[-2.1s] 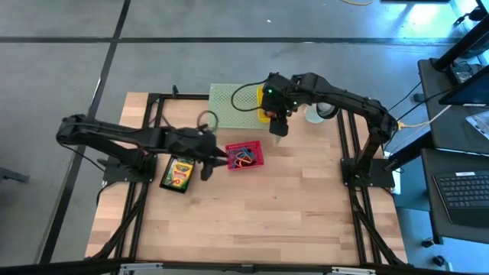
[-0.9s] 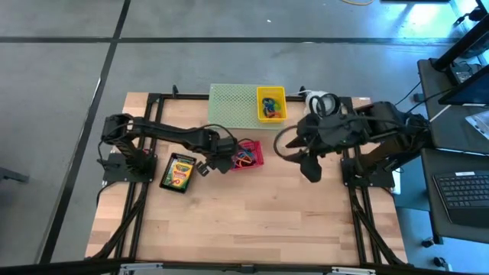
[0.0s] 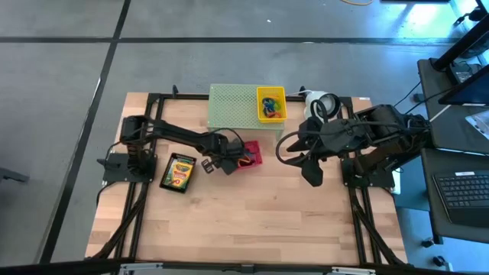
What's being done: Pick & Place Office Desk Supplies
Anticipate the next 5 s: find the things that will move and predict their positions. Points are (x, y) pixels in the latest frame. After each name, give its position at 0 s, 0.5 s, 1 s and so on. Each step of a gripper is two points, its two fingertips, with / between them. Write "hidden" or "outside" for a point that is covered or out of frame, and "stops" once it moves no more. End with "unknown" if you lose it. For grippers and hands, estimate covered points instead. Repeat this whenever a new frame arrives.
pink basket of rubber bands: (243, 155) (239, 154) (235, 153) (230, 144) (233, 118) (239, 106) (241, 104) (243, 106) stops
robot's left gripper: (230, 156)/(225, 160) (230, 170)/(229, 170) (234, 176)/(234, 177) (232, 166)/(232, 166) (231, 132)/(231, 132) (237, 124)/(237, 124) (241, 121)/(241, 121) (245, 123)/(245, 124) (247, 124)/(247, 124) (248, 122)/(248, 125) (250, 117)/(250, 125)
robot's right gripper: (285, 162)/(287, 151) (286, 167)/(288, 155) (284, 167)/(285, 156) (284, 168)/(285, 156) (287, 175)/(287, 162) (286, 174)/(287, 162) (286, 174)/(287, 162) (286, 174)/(287, 162) (286, 175)/(287, 162) (287, 177)/(287, 164) (288, 179)/(288, 166)

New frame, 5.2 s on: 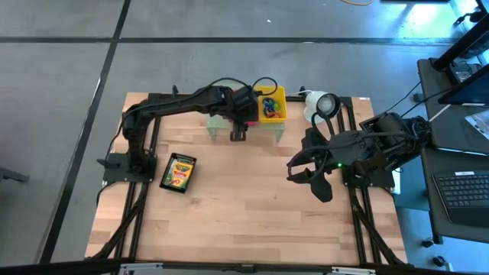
black basket with crayon box: (178, 173) (178, 173) (178, 173) (178, 173) (178, 173) (178, 173) (178, 169) (177, 160) (187, 136) (201, 113) (211, 108)
robot's left gripper: (248, 115)/(248, 125) (213, 135)/(211, 146) (184, 177)/(180, 188) (179, 190)/(177, 202) (178, 189)/(177, 200) (178, 190)/(177, 199) (182, 189)/(182, 189) (182, 181)/(182, 181) (193, 158)/(193, 158) (203, 129)/(203, 129) (215, 122)/(215, 122)

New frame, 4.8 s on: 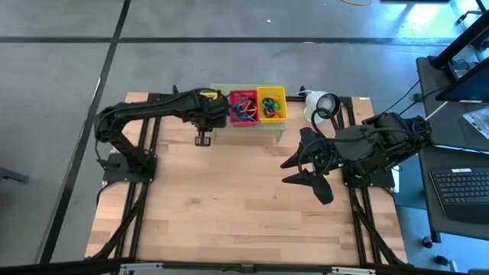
black basket with crayon box: (207, 108) (218, 107) stops
robot's left gripper: (208, 126)/(208, 126) (220, 122)/(220, 122) (220, 123)/(220, 123) (221, 123)/(221, 126) (225, 118)/(225, 125) (221, 119)/(221, 127) (207, 100)/(206, 109) (208, 128)/(206, 136) (206, 139)/(204, 147) (208, 148)/(207, 156) (207, 154)/(206, 162)
robot's right gripper: (283, 181)/(281, 168) (283, 181)/(281, 168) (283, 182)/(281, 169) (283, 183)/(282, 170) (283, 183)/(282, 170) (291, 166)/(290, 153) (325, 132)/(328, 122) (314, 153)/(316, 147) (305, 165)/(304, 161) (301, 172)/(299, 167) (299, 171)/(298, 166)

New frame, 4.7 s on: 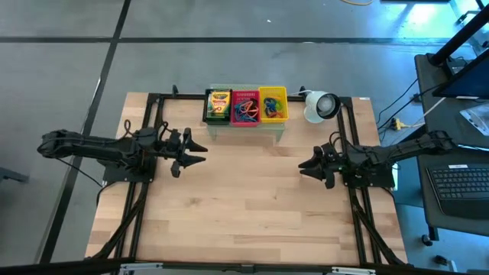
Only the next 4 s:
robot's left gripper: (208, 151)/(206, 158) (206, 156)/(205, 164) (195, 150)/(193, 158) stops
robot's right gripper: (300, 172)/(299, 167) (299, 169)/(297, 164) (299, 169)/(297, 164) (299, 168)/(297, 163) (302, 161)/(300, 155) stops

